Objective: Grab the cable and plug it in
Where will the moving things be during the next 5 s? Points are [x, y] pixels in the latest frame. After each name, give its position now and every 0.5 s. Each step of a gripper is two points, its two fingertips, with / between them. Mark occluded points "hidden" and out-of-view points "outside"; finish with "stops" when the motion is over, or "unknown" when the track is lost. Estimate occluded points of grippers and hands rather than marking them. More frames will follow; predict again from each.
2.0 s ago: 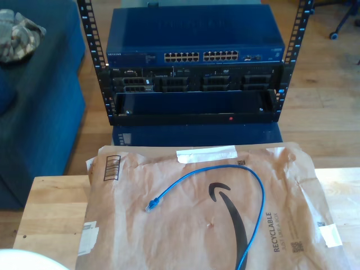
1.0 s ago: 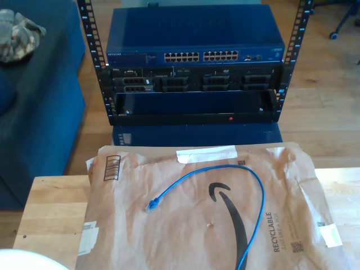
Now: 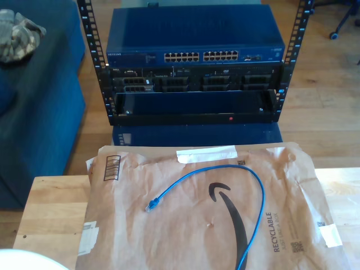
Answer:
blue ethernet cable: [253, 173] [253, 173] [253, 173] [253, 173] [253, 173] [253, 174] [252, 179] [250, 183] [274, 193] [298, 196] [297, 187]
robot's left gripper: outside outside outside outside outside/[31, 256] outside/[40, 252] outside/[43, 250] outside/[44, 249] [89, 191]/[101, 160] [170, 102]/[173, 71] [217, 34]/outside
robot's right gripper: outside outside outside outside [203, 179]/[225, 200] [169, 178]/[189, 196] [170, 186]/[188, 202] [171, 190]/[175, 195] [196, 173]/[197, 175] [255, 167]/[255, 170] [239, 121]/[238, 123]

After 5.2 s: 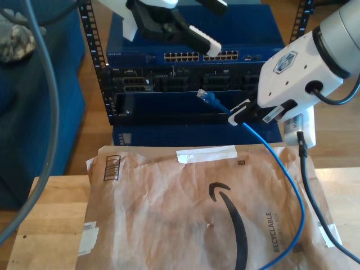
blue ethernet cable: [292, 183] [291, 179] [289, 174] [291, 169] [295, 160] [298, 155] [297, 153] [296, 154] stops
robot's left gripper: [212, 44]/[218, 10] [210, 43]/[215, 9] [195, 37]/[198, 3] [194, 40]/[199, 6] [190, 39]/[195, 5] [190, 41]/[195, 6] [187, 45]/[194, 9] [191, 46]/[198, 12] [194, 47]/[200, 19] [196, 43]/[201, 24] [197, 39]/[200, 27]
robot's right gripper: [238, 115]/[238, 117] [236, 102]/[236, 105] [236, 98]/[235, 100] [238, 85]/[237, 88] [243, 72]/[243, 74] [246, 62]/[246, 65] [246, 59]/[246, 62] [243, 59]/[243, 62] stops

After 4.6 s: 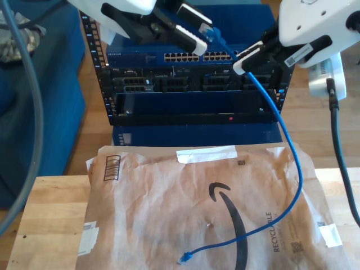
blue ethernet cable: [295, 156] [295, 156] [293, 156] [293, 155] [289, 150] [278, 141] [267, 135] [264, 136] [268, 128] [270, 128] [266, 128]
robot's left gripper: [197, 42]/[200, 25] [197, 39]/[200, 27] [199, 35]/[200, 30] [200, 45]/[201, 41] [171, 9]/[174, 9] [155, 3]/[159, 3] [159, 5]/[163, 6] [156, 7]/[161, 8] [154, 3]/[159, 4] outside/[157, 1] [152, 2]/[157, 3]
robot's right gripper: [243, 62]/[243, 64] [243, 62]/[242, 65] [240, 62]/[240, 65] [245, 22]/[242, 59] outside/[280, 0] outside/[252, 0] outside/[169, 35] outside/[177, 36] outside/[181, 13] outside/[178, 11] outside/[175, 19]

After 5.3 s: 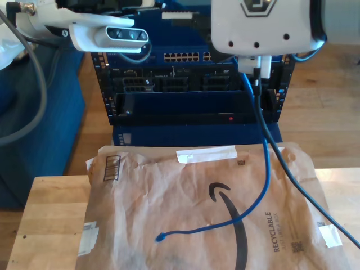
blue ethernet cable: [263, 128] [289, 127] [314, 125] [350, 141] [344, 197] [334, 212] [326, 203] [317, 194] [308, 186] [302, 186] [291, 188]
robot's left gripper: [152, 3]/[157, 4] [151, 2]/[156, 4] outside/[166, 7] [114, 65]/[126, 64] [13, 199]/[34, 178] outside outside outside outside outside outside
robot's right gripper: outside/[175, 12] outside/[174, 17] outside/[173, 9] [257, 12]/[255, 19] [312, 75]/[310, 80] [342, 100]/[339, 104] [285, 115]/[284, 119] [242, 116]/[243, 120] [236, 114]/[236, 118] [239, 120]/[239, 124] [239, 126]/[239, 129]

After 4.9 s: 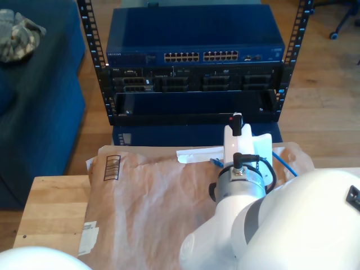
blue ethernet cable: [295, 186] [276, 196] [253, 194] [242, 194] [256, 182] [268, 166] [270, 154] [265, 148] [263, 144] stops
robot's right gripper: [240, 120]/[240, 124] [222, 141]/[223, 145] [196, 140]/[198, 143] [175, 135]/[177, 138] [208, 116]/[208, 119] [231, 92]/[230, 95] [245, 86]/[244, 89] [241, 71]/[240, 74] [242, 64]/[242, 67] [239, 63]/[238, 66] [242, 64]/[241, 67]

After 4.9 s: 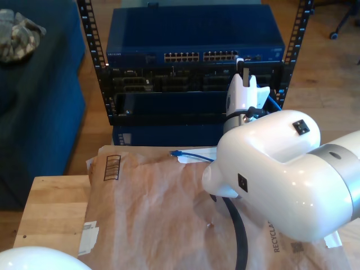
robot's right gripper: [242, 65]/[241, 67] [240, 63]/[240, 65] [241, 62]/[240, 65] [240, 62]/[239, 64] [238, 61]/[238, 64] [239, 61]/[238, 64] [240, 61]/[239, 63] [245, 60]/[244, 63] [242, 61]/[241, 64] [239, 61]/[238, 64] [236, 57]/[236, 60]

